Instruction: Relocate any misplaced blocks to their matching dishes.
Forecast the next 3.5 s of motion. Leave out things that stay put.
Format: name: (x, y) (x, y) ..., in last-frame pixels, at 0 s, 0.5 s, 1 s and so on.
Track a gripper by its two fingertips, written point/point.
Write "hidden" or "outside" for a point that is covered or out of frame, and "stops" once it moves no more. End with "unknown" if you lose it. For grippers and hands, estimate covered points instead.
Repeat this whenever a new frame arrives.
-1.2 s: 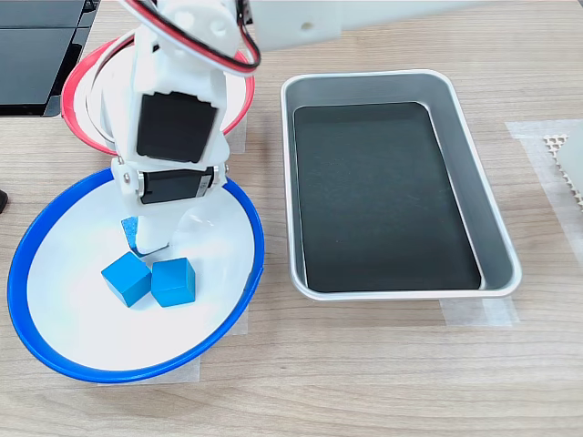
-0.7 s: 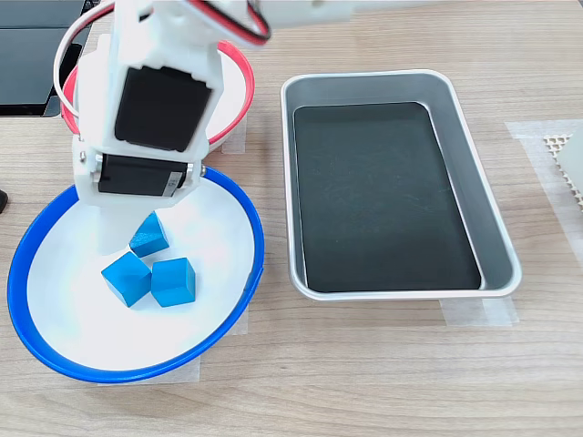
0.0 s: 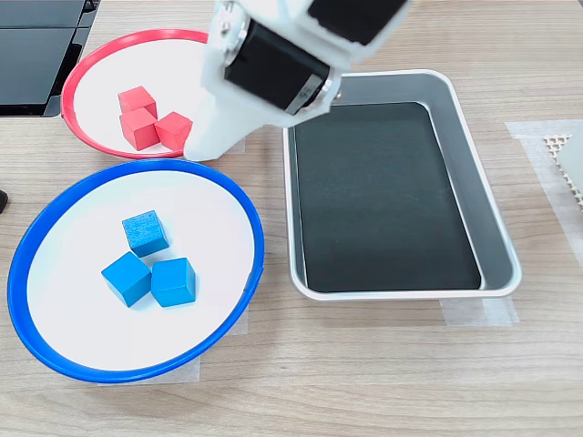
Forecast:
gripper: (197, 136)/(197, 136) (258, 87)/(258, 87) (342, 41)/(342, 41) (397, 96)/(397, 96) (397, 125)/(397, 125) stops

